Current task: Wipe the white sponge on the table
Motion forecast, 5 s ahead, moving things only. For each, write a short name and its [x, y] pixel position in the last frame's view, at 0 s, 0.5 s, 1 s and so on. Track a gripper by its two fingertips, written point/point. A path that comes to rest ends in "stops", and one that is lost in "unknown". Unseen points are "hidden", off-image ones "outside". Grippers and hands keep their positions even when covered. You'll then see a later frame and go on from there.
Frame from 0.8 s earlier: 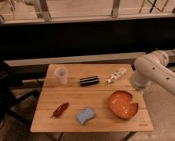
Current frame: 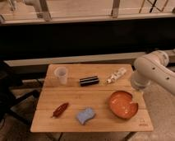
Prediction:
robot's right gripper: [134, 102]/[129, 82] [134, 102]/[129, 82] [134, 102]/[129, 82] [133, 103]/[128, 83] [123, 107]/[116, 88] [119, 110]/[111, 90] [113, 112]/[103, 93] [108, 114]/[96, 97] [106, 115]/[93, 99] [104, 116]/[89, 102] [102, 117]/[86, 105]

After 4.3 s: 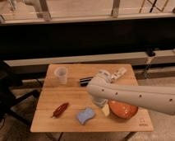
robot's right gripper: [105, 116]/[90, 101] [103, 117]/[87, 104] [101, 117]/[86, 106] [102, 117]/[86, 106] [102, 117]/[86, 106] [102, 117]/[86, 106] [101, 117]/[86, 107] [101, 117]/[85, 107] [100, 117]/[85, 107] [100, 116]/[84, 107] [99, 117]/[83, 108]

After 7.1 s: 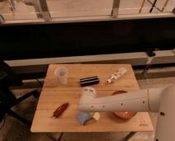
blue sponge: [86, 115] [86, 115] [84, 115] [84, 116] [84, 117] [83, 118] [82, 118] hidden hidden hidden [75, 105]
robot's right gripper: [96, 119]/[82, 108] [93, 117]/[84, 110] [90, 114]/[88, 113] [90, 113]/[89, 113] [90, 114]/[89, 113] [88, 114]/[87, 113] [87, 114]/[86, 113] [86, 113]/[85, 113] [82, 112]/[81, 111] [77, 109]/[76, 108] [77, 103]/[76, 102]

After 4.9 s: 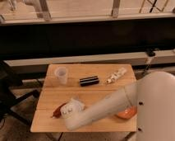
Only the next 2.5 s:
blue sponge: [75, 106] [77, 101] [81, 96] hidden hidden hidden
robot's right gripper: [77, 104]/[76, 103] [78, 97]/[78, 97] [84, 92]/[83, 92] [89, 92]/[88, 91] [93, 93]/[93, 92] [96, 97]/[95, 96]

